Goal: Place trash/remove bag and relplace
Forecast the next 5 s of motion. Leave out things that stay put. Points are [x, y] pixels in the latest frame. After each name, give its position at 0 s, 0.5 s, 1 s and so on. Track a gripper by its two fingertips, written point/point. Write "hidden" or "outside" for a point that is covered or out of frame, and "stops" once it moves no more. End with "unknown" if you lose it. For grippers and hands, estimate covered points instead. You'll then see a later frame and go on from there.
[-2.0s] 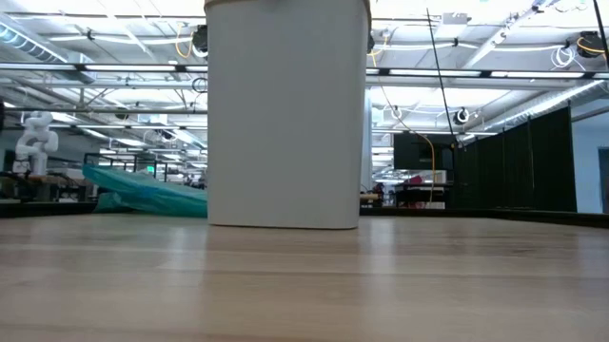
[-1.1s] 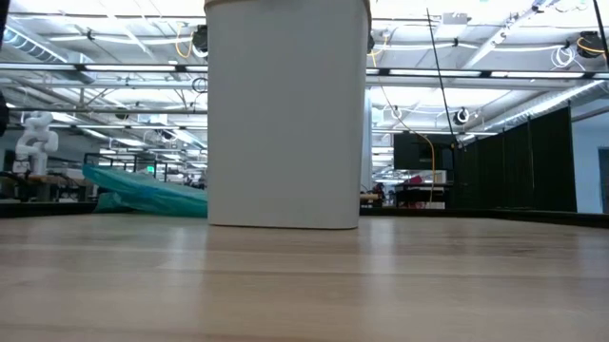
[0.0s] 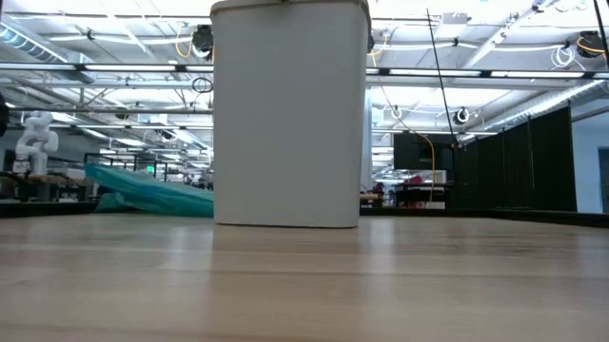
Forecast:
filled teal trash bag: hidden hidden hidden hidden hidden hidden hidden [360, 0] [397, 6] [445, 31] [414, 74]

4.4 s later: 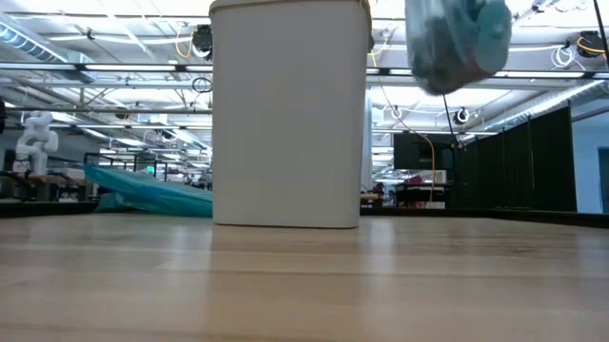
white trash bin: [288, 112] [288, 112] [288, 112] [288, 112] [288, 112] [288, 112] [288, 112] [288, 112] [288, 112] [296, 110] [305, 107]
filled teal trash bag: [457, 24] [396, 62] [486, 125] [502, 135] [496, 162] [496, 180] stops
right gripper: outside outside [439, 40]/[444, 40] [442, 37]/[448, 36] [453, 81]/[458, 81] [464, 132]/[470, 132] [460, 154]/[466, 154] [447, 150]/[463, 150] [439, 126]/[459, 125] [416, 107]/[435, 106] [388, 90]/[406, 90]

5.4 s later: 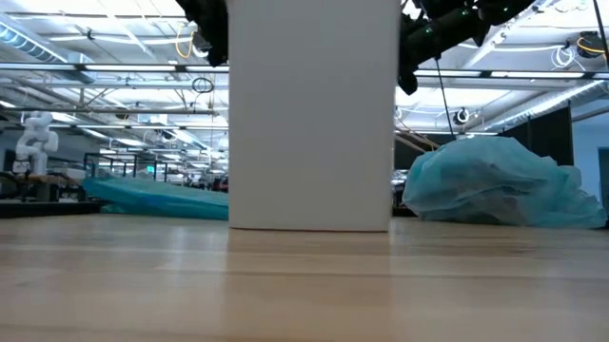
white trash bin: [313, 105] [311, 97] [301, 93] stops
empty teal trash bag: [167, 199] [169, 200] [169, 200] [169, 200] [169, 200] [169, 200] [170, 200] [176, 192] [192, 163] [218, 114] [228, 76]
left gripper: [242, 84]/[257, 80] outside [190, 116]/[215, 112] [186, 138]/[212, 135] [179, 175]/[207, 173] [175, 197]/[199, 195] [175, 211]/[193, 209] [198, 181]/[203, 181] [219, 123]/[225, 123] outside outside
right gripper: [366, 76]/[383, 78] [387, 60]/[402, 63] [391, 55]/[406, 58] [389, 60]/[405, 63] [388, 65]/[403, 67] [388, 67]/[403, 70] [388, 68]/[403, 71] [388, 68]/[403, 70] [387, 60]/[402, 63] [381, 38]/[396, 41] [381, 21]/[396, 24]

